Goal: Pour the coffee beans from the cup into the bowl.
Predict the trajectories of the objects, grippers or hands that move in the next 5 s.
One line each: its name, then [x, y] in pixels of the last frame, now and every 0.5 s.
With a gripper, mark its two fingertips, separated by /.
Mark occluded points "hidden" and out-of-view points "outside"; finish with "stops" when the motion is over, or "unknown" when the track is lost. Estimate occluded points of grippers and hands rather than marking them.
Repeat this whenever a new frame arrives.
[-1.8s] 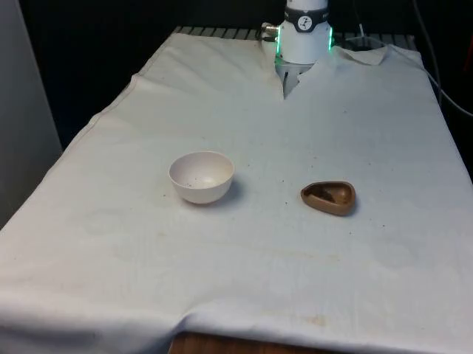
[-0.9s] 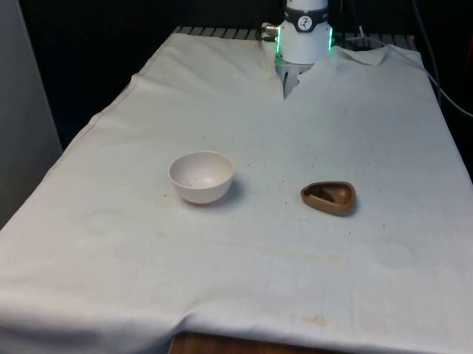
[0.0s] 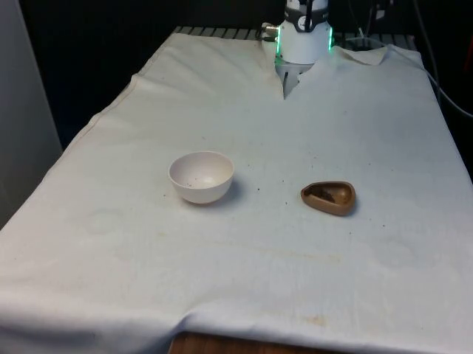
black robot gripper: [307, 30]/[367, 35] [319, 44]/[384, 49] [323, 55]/[388, 60] [326, 74]/[389, 80] [326, 85]/[388, 89] [327, 99]/[387, 103] [331, 123]/[390, 126] [334, 134]/[392, 136] [334, 139]/[392, 141] [338, 152]/[397, 153] [342, 168]/[400, 168]

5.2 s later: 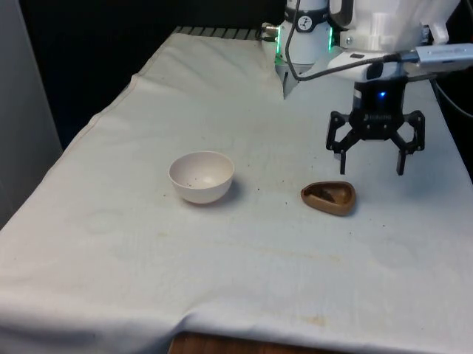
brown wooden cup: [330, 198] [330, 198] [330, 198] [330, 198] [330, 198] [330, 198] [330, 198] [330, 198] [331, 193] [333, 175] [333, 160]
coffee beans: [325, 195] [325, 195] [325, 195] [325, 195] [325, 195] [325, 195] [326, 195] [327, 195] [327, 190] [328, 173] [328, 158]
black robot gripper: [342, 173]/[400, 174] [343, 178]/[399, 183] [344, 183]/[400, 188] [339, 188]/[394, 194] [331, 193]/[386, 198] [332, 195]/[378, 200] [341, 199]/[367, 202] [349, 201]/[359, 204] [349, 196]/[360, 199] [352, 179]/[362, 183] [353, 163]/[363, 167]

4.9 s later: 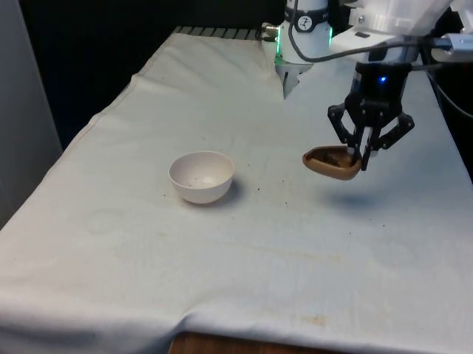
brown wooden cup: [333, 162] [330, 150] [315, 144] [300, 138] [283, 132] [265, 130] [251, 129] [245, 126] [234, 127] [230, 128] [226, 129]
coffee beans: [329, 160] [325, 148] [310, 141] [295, 134] [279, 129] [261, 126] [248, 126] [244, 123] [233, 124] [229, 125] [225, 126]
black robot gripper: [353, 166]/[364, 170] [350, 153]/[361, 159] [335, 147]/[346, 153] [320, 140]/[331, 147] [304, 135]/[314, 142] [286, 132]/[296, 139] [271, 132]/[282, 139] [265, 128]/[276, 134] [253, 127]/[263, 133] [249, 126]/[259, 132] [244, 125]/[254, 130]

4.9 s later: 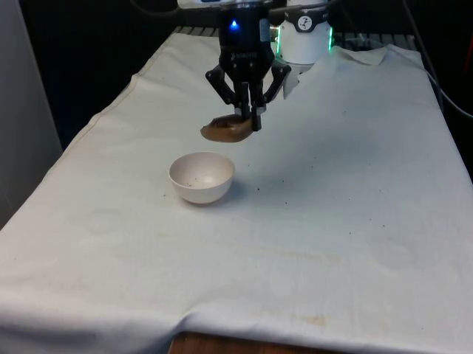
brown wooden cup: [228, 128] [218, 130] [211, 130] [209, 131] [213, 134] [215, 135] [212, 135] [206, 131] [207, 126] [215, 122] [215, 115]
black robot gripper: [246, 125]/[256, 131] [234, 124]/[245, 128] [225, 121]/[236, 125] [221, 121]/[232, 124] [224, 122]/[234, 124] [224, 122]/[235, 123] [219, 121]/[230, 121] [211, 115]/[221, 115] [212, 108]/[222, 107] [219, 102]/[228, 101] [217, 94]/[227, 91]

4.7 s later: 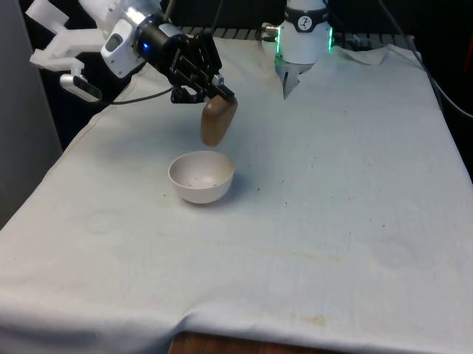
brown wooden cup: [218, 120] [214, 111] [209, 102] [211, 99] [214, 96] [216, 95] [216, 95] [216, 95] [212, 88] [206, 84] [211, 85]
black robot gripper: [221, 100]/[231, 98] [215, 90]/[225, 87] [209, 80]/[219, 75] [211, 75]/[220, 71] [212, 73]/[221, 67] [214, 72]/[222, 66] [214, 72]/[223, 66] [214, 72]/[223, 66] [209, 64]/[217, 58] [203, 60]/[211, 53] [208, 60]/[216, 54]

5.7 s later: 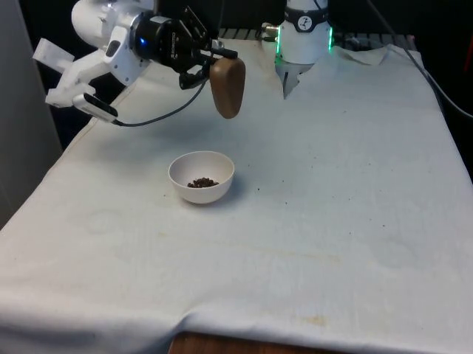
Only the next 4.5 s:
brown wooden cup: [228, 86] [240, 91] [253, 97] [262, 102] [268, 108] [273, 113] [275, 119] [277, 126] [277, 133] [277, 140]
black robot gripper: [225, 63]/[235, 55] [239, 69]/[249, 62] [253, 74]/[264, 68] [265, 81]/[275, 74] [272, 87]/[283, 81] [277, 94]/[288, 89] [280, 100]/[290, 96] [283, 109]/[294, 105] [285, 117]/[296, 114] [286, 124]/[297, 123]

